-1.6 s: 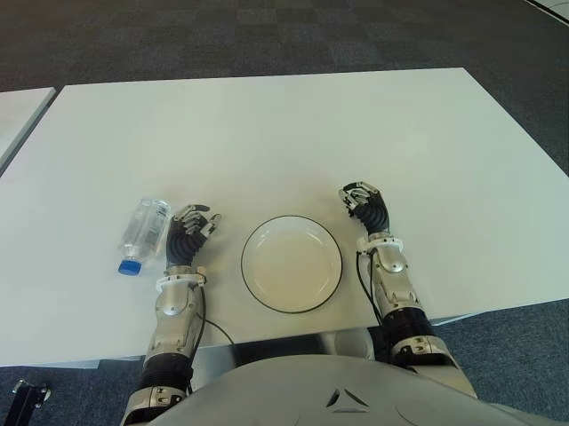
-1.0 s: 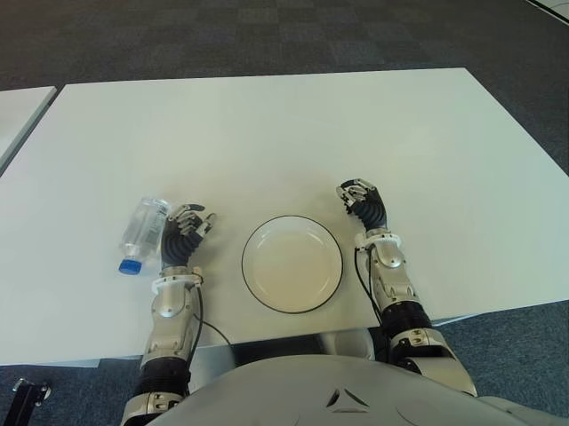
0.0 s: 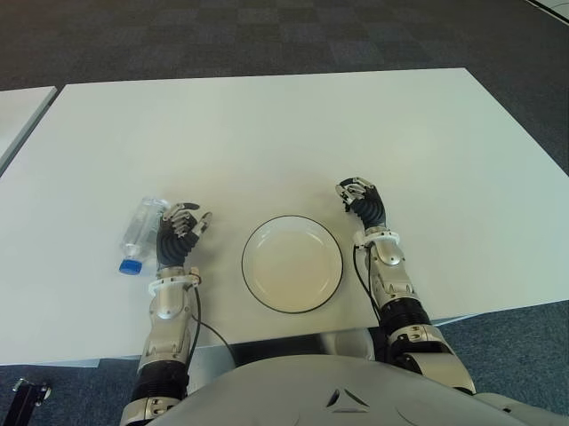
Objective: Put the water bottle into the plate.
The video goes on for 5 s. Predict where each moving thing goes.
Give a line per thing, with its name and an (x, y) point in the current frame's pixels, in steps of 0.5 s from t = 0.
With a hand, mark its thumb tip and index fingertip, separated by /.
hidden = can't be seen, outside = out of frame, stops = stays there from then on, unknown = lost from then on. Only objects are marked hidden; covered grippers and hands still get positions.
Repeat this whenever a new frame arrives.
clear water bottle with blue cap: (144, 234) (144, 234) (144, 234) (144, 234) (144, 234) (144, 234) (145, 231) (150, 217) (152, 209) (153, 211) (158, 211)
left robot hand: (210, 213)/(198, 207) (203, 207)/(171, 190) (195, 201)/(144, 173) (184, 205)/(103, 182) (181, 204)/(106, 188) (181, 201)/(121, 193) (186, 202)/(133, 193) (186, 194)/(137, 182) (188, 191)/(141, 177) (188, 194)/(146, 184) (190, 201)/(149, 189)

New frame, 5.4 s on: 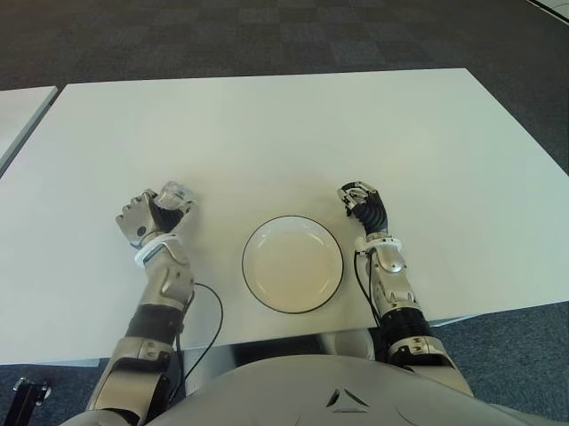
clear water bottle with blue cap: (160, 212) (167, 211) (172, 210) (178, 207) (189, 195) (205, 187) (238, 188) (268, 196) (285, 217) (293, 233) (293, 246)
left robot hand: (192, 202)/(151, 191) (199, 203)/(160, 190) (205, 203)/(168, 190) (213, 201)/(177, 187) (228, 193)/(193, 172) (245, 190)/(212, 161) (281, 199)/(253, 162) (303, 212)/(284, 170) (316, 239)/(304, 197) (318, 254)/(311, 213) (315, 267)/(309, 226)

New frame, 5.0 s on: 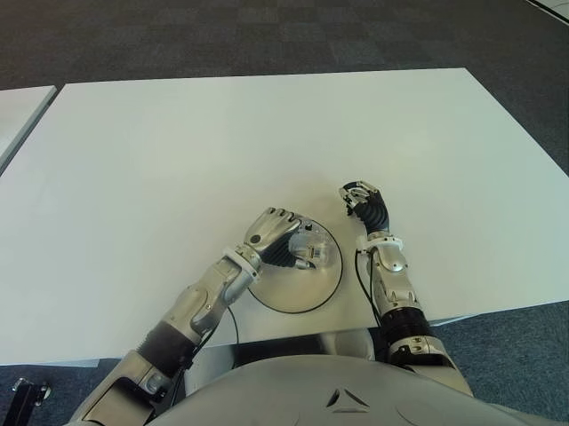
left robot hand: (315, 267)/(309, 226) (315, 269)/(309, 228) (314, 273)/(314, 229) (312, 275)/(322, 221) (314, 275)/(321, 220) (316, 274)/(322, 218) (320, 267)/(326, 208) (324, 256)/(326, 193) (324, 251)/(324, 186) (325, 248)/(318, 180) (301, 225)/(272, 151)

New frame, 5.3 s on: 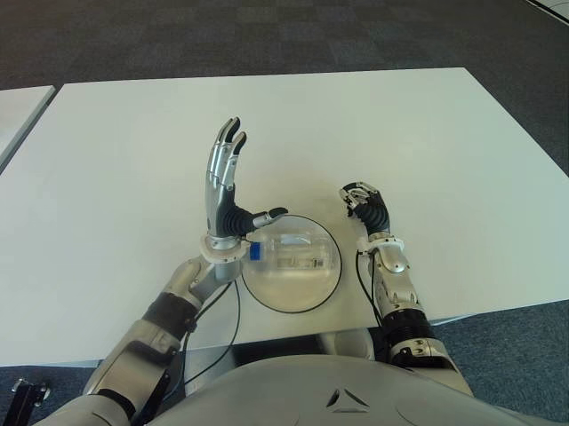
left robot hand: (287, 211)/(244, 134) (259, 204)/(206, 146) (232, 201)/(193, 162) (206, 198)/(180, 178) (187, 196)/(171, 192) (195, 201)/(181, 197) (203, 206)/(191, 202) (209, 209)/(198, 204) (212, 207)/(201, 201) stops

